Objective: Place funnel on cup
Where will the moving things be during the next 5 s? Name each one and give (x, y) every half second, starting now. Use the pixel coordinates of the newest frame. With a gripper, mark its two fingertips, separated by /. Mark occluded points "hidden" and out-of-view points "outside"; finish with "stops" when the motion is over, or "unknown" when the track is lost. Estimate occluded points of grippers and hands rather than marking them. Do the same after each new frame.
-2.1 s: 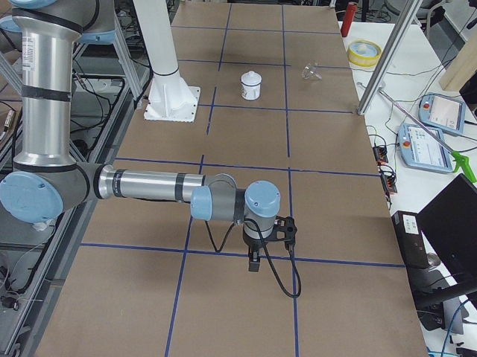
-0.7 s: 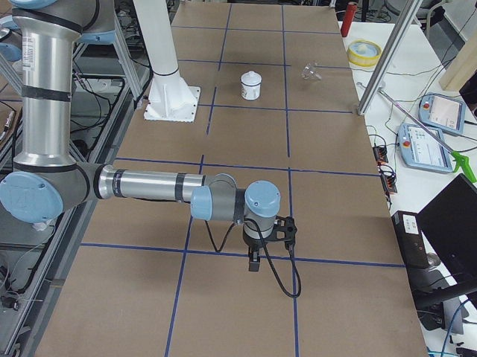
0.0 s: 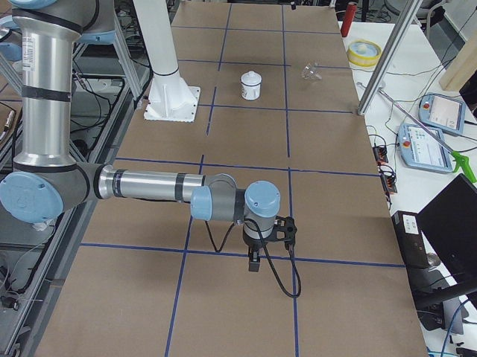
white round lid: (251, 77) (251, 77) (251, 77) (251, 77) (251, 77) (251, 77) (251, 77) (251, 76) (253, 68) (254, 60) (256, 59)
robot's left gripper: (294, 10)/(291, 14) (270, 40)/(270, 44) (258, 55)/(260, 63) (255, 67)/(257, 76) (252, 71)/(255, 80) (251, 72)/(254, 81) (251, 72)/(253, 81) (251, 74)/(252, 79) (250, 71)/(250, 75) (254, 54)/(254, 57) (256, 59)/(256, 62)

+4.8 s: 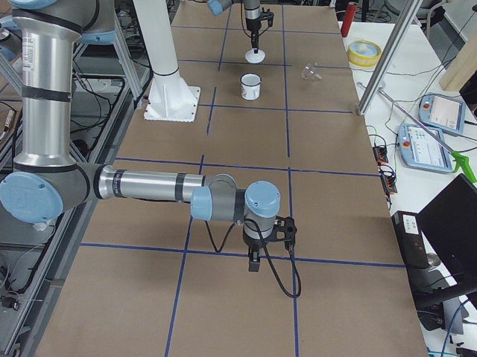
white round lid: (255, 56) (256, 62) (258, 68) (258, 70) stops
robot's left gripper: (255, 53)/(254, 56) (258, 65)/(257, 68) (258, 67)/(258, 70) (258, 68)/(257, 71) (258, 68)/(257, 72) (260, 61)/(262, 69) (275, 59)/(284, 58) (293, 67)/(305, 61) (303, 69)/(315, 62) (308, 67)/(318, 61) (310, 68)/(320, 63)

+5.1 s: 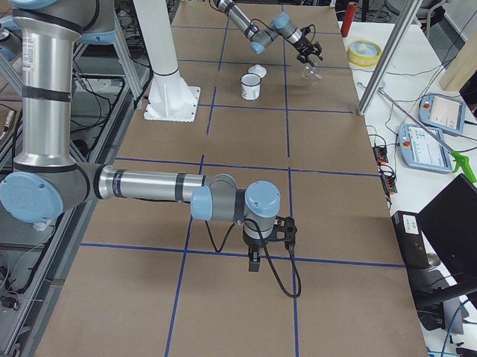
clear funnel: (311, 72) (313, 73) (315, 74) (315, 74) (315, 74) (315, 74) (315, 74) (315, 74) (308, 73) (288, 67) (268, 61)
robot's left gripper: (310, 69)/(320, 63) (314, 67)/(317, 65) (319, 59)/(319, 59) (318, 61)/(319, 59) (315, 68)/(327, 59) (313, 73)/(325, 64) (314, 74)/(324, 66) (318, 72)/(321, 69) (320, 69)/(321, 69) (312, 64)/(312, 63) (285, 57)/(285, 57)

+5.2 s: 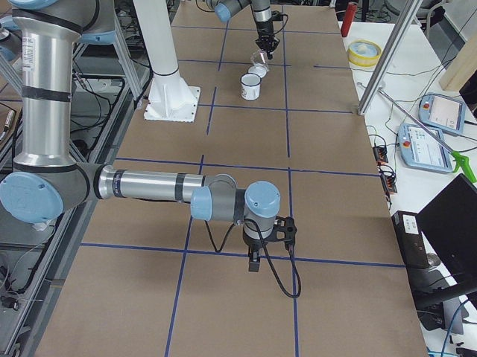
clear funnel: (259, 59) (253, 63) (247, 68) (246, 71) (248, 74) stops
robot's left gripper: (269, 62)/(270, 62) (250, 68)/(251, 68) (249, 74)/(249, 74) (250, 79)/(250, 79) (251, 82)/(251, 82) (252, 84)/(253, 85) (254, 69)/(258, 77) (273, 35)/(271, 42) (280, 5)/(278, 10) (265, 1)/(264, 6) outside/(261, 3)

